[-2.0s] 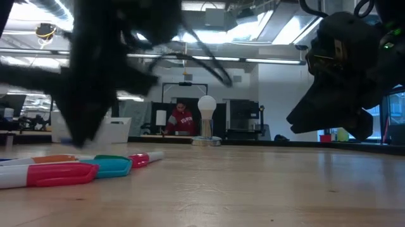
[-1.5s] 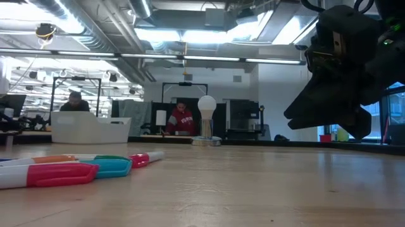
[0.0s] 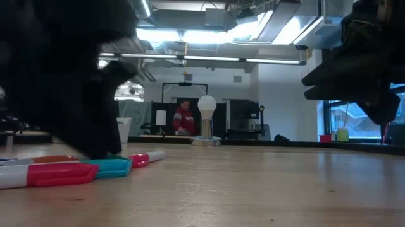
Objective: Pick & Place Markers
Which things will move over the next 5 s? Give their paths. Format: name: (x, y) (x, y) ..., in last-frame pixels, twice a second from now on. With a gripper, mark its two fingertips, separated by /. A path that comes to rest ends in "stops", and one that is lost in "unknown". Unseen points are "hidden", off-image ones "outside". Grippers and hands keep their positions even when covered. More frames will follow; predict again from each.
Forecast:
green-capped marker: (92, 158) (93, 126) (94, 102) hidden hidden hidden hidden hidden hidden hidden hidden
red-capped marker: (144, 159) (163, 156) (178, 153) (178, 153) (178, 153) (178, 153) (178, 153) (178, 153) (169, 151) (152, 149) (123, 148)
robot's left gripper: (118, 151)/(106, 157) (117, 163)/(115, 166) (85, 64)/(82, 64) outside outside (75, 62)/(68, 62) (152, 74)/(149, 77) (187, 143)/(179, 151) (176, 160)/(164, 163) (167, 157)/(162, 158) (155, 124)/(146, 126)
robot's right gripper: (302, 85)/(304, 96) (304, 79)/(305, 91) (295, 88)/(297, 101) (284, 52)/(284, 67) (283, 51)/(284, 67) (283, 51)/(284, 68) (268, 49)/(270, 69) (240, 37)/(245, 57) (255, 107)/(262, 116) (227, 125)/(234, 130) (222, 133)/(229, 135)

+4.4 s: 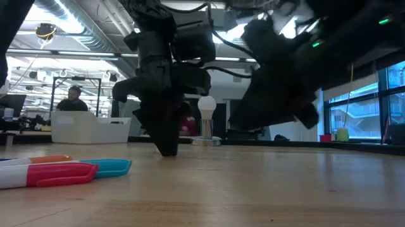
red-capped marker: (162, 149) (123, 148) (124, 148) (124, 147) (117, 131) (83, 79) (23, 13) hidden hidden hidden hidden
robot's left gripper: (167, 161)/(161, 162) (166, 120)/(159, 122) (122, 146)/(109, 151) (120, 151)/(115, 152) (124, 133)/(122, 134) (52, 105)/(51, 104) outside outside outside outside (40, 130)/(48, 130)
robot's right gripper: (232, 122)/(239, 127) (221, 132)/(228, 135) (221, 129)/(227, 131) (220, 131)/(226, 132) (226, 139)/(231, 141) (260, 164)/(263, 163) (297, 185)/(296, 181) (323, 193)/(319, 187) (330, 195)/(325, 189) (330, 195)/(325, 189) (354, 201)/(345, 194)

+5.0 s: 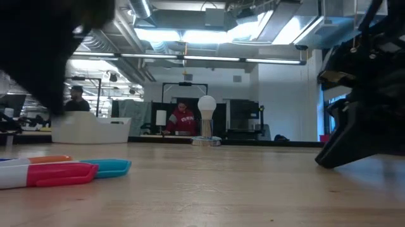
orange-capped marker: (32, 162) (42, 166) (43, 166) (36, 166) (31, 131) hidden hidden hidden hidden hidden hidden
pink-red-capped marker: (46, 175) (49, 184) stops
robot's left gripper: (57, 116)/(65, 116) (17, 165)/(27, 170) (93, 124)/(105, 122) (59, 182)/(69, 188) (58, 165)/(61, 167) (80, 42)/(80, 39) outside outside (108, 72)/(115, 69) (158, 150)/(173, 150) (114, 167)/(125, 170)
robot's right gripper: (351, 201)/(343, 194) (362, 203)/(353, 196) (362, 203)/(353, 196) (362, 203)/(353, 196) (365, 204)/(354, 197) (365, 204)/(354, 197) (362, 202)/(352, 195) (359, 200)/(350, 193) (359, 200)/(350, 193) (362, 201)/(352, 194) (363, 202)/(352, 194)

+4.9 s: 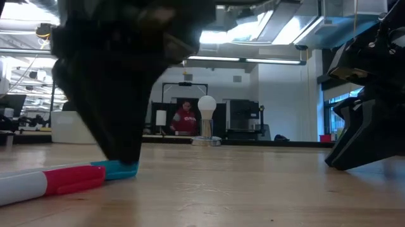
teal-capped marker: (72, 172) (65, 154) (24, 61) hidden hidden hidden hidden hidden hidden hidden hidden
pink-red-capped marker: (49, 184) (49, 184) (49, 184) (49, 184) (49, 184) (49, 184) (49, 184) (50, 184) (41, 182) (18, 176) (18, 176)
robot's left gripper: (120, 158)/(131, 160) (132, 177)/(135, 181) (44, 72)/(45, 72) outside outside (177, 91)/(201, 76) (169, 125)/(191, 115) (110, 164)/(133, 164) (67, 124)/(57, 114) (68, 117)/(63, 119) (97, 129)/(119, 127)

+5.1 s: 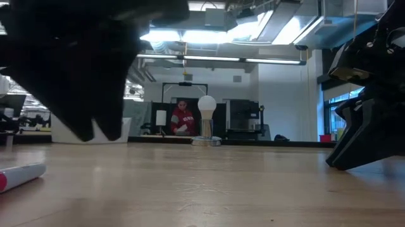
pink-red-capped marker: (18, 176) (18, 176) (23, 129) (33, 50) hidden hidden hidden hidden hidden hidden hidden
robot's left gripper: (91, 137)/(114, 135) (57, 141)/(84, 137) (15, 197)/(35, 200) (65, 62)/(68, 62) outside outside outside (124, 69)/(124, 70) (142, 71)/(142, 71) (148, 46)/(148, 46) (128, 58)/(128, 58)
robot's right gripper: (365, 202)/(355, 195) (364, 202)/(354, 194) (363, 201)/(353, 194) (363, 201)/(353, 194) (362, 200)/(352, 193) (360, 199)/(350, 192) (348, 179)/(337, 174) (280, 30)/(280, 30) (270, 13)/(270, 13) (298, 24)/(298, 24) (326, 29)/(326, 29)

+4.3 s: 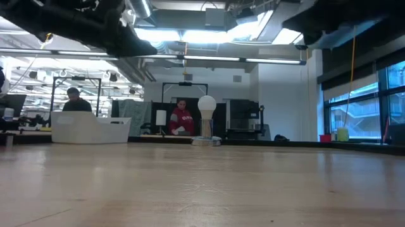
robot's left gripper: (157, 50)/(157, 50) (134, 47)/(134, 47) (121, 54)/(121, 54) (109, 41)/(109, 40) (109, 59)/(109, 59) stops
robot's right gripper: (279, 26)/(279, 26) (321, 21)/(321, 21) (322, 37)/(322, 37) (320, 50)/(320, 50) (312, 59)/(312, 59) (310, 65)/(310, 66) stops

